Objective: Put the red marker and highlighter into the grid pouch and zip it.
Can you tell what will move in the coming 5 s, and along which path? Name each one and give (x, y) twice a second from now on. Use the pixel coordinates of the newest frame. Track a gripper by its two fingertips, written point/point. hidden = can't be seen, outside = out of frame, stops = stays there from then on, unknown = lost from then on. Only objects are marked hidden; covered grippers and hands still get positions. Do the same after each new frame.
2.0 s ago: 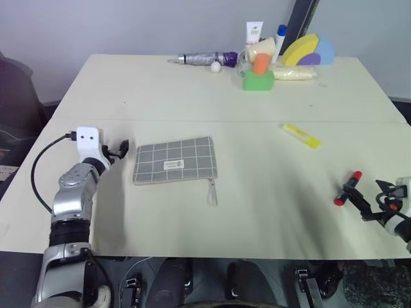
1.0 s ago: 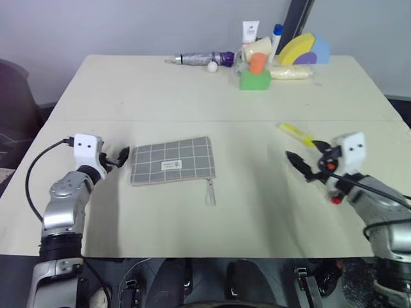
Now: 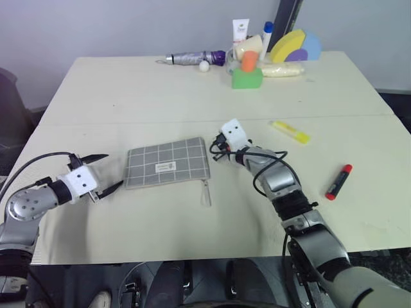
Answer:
gray grid pouch: (168, 163) (162, 166) (158, 168) (175, 150) (202, 122) (215, 121) (215, 121) stops
left gripper: (109, 155)/(124, 181) (126, 158)/(133, 188) (143, 170)/(140, 193) (162, 166)/(160, 172) (186, 137)/(191, 140) (197, 137)/(202, 139) (197, 137)/(203, 139) (198, 137)/(204, 139) (198, 137)/(204, 139) (198, 137)/(204, 139) (198, 141)/(202, 143)
right gripper: (213, 145)/(218, 141) (202, 148)/(206, 145) (194, 152)/(198, 148) (212, 144)/(223, 136) (241, 130)/(266, 116) (235, 121)/(254, 111) (241, 120)/(248, 115) (231, 130)/(249, 119) (234, 120)/(253, 111) (232, 118)/(237, 116) (197, 155)/(200, 152)

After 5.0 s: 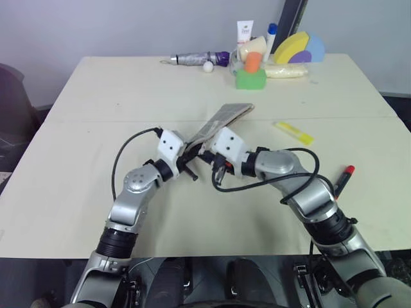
gray grid pouch: (217, 123) (222, 124) (217, 125) (220, 127) (222, 126) (222, 123) (222, 124) (222, 124) (222, 126) (220, 132) (224, 130)
yellow highlighter: (294, 133) (294, 133) (294, 133) (294, 131) (293, 130) (266, 132) (262, 130) (263, 132) (261, 138) (252, 148) (244, 150)
left gripper: (198, 141)/(202, 143) (200, 141)/(204, 144) (197, 141)/(202, 143) (201, 143)/(206, 146) (203, 142)/(207, 144) (203, 139)/(208, 141) (204, 139)/(208, 142) (204, 139)/(209, 142) (205, 143)/(209, 146) (208, 151)/(211, 155) (212, 152)/(214, 157)
right gripper: (197, 155)/(200, 152) (199, 161)/(206, 155) (275, 141)/(294, 126) (288, 140)/(299, 132) (293, 142)/(300, 137) (270, 146)/(280, 137) (268, 144)/(278, 135) (268, 147)/(278, 137) (266, 151)/(275, 142) (258, 158)/(265, 148) (252, 161)/(258, 149)

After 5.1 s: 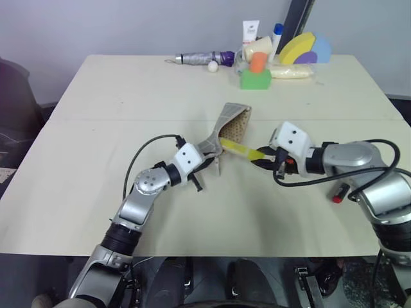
gray grid pouch: (225, 130) (228, 145) (233, 148) (241, 142) (251, 137) (259, 140) (248, 137) (247, 139) (249, 148) (252, 148) (250, 134)
yellow highlighter: (242, 150) (243, 159) (242, 157) (241, 147) hidden hidden hidden hidden hidden hidden hidden
red and black marker: (345, 186) (345, 186) (346, 186) (346, 187) (346, 186) (338, 180) (302, 155) (284, 153) (268, 157) hidden hidden
left gripper: (213, 153)/(215, 157) (212, 158)/(213, 162) (213, 157)/(215, 162) (216, 152)/(219, 156) (226, 150)/(230, 153) (231, 150)/(235, 153) (222, 146)/(226, 149) (221, 148)/(224, 152) (229, 156)/(230, 161) (231, 156)/(232, 162) (229, 144)/(232, 148)
right gripper: (250, 162)/(256, 150) (251, 169)/(255, 157) (251, 171)/(257, 152) (268, 171)/(279, 145) (330, 178)/(352, 167) (334, 184)/(345, 182) (306, 164)/(312, 158) (288, 160)/(293, 154) (263, 158)/(265, 154) (251, 157)/(264, 140) (242, 148)/(261, 128)

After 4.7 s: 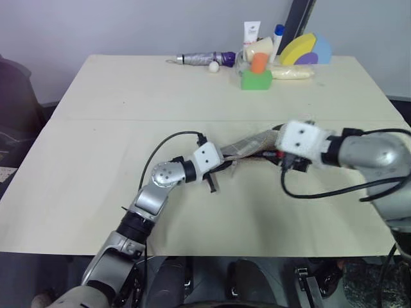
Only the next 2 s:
gray grid pouch: (252, 146) (249, 126) (247, 114) (245, 119) (245, 127)
left gripper: (231, 155)/(232, 161) (229, 136)/(231, 140) (227, 124)/(231, 127) (226, 128)/(230, 130) (223, 136)/(227, 138)
right gripper: (252, 155)/(272, 129) (235, 144)/(254, 128) (229, 136)/(238, 130) (277, 112)/(280, 108) (301, 106)/(303, 103)

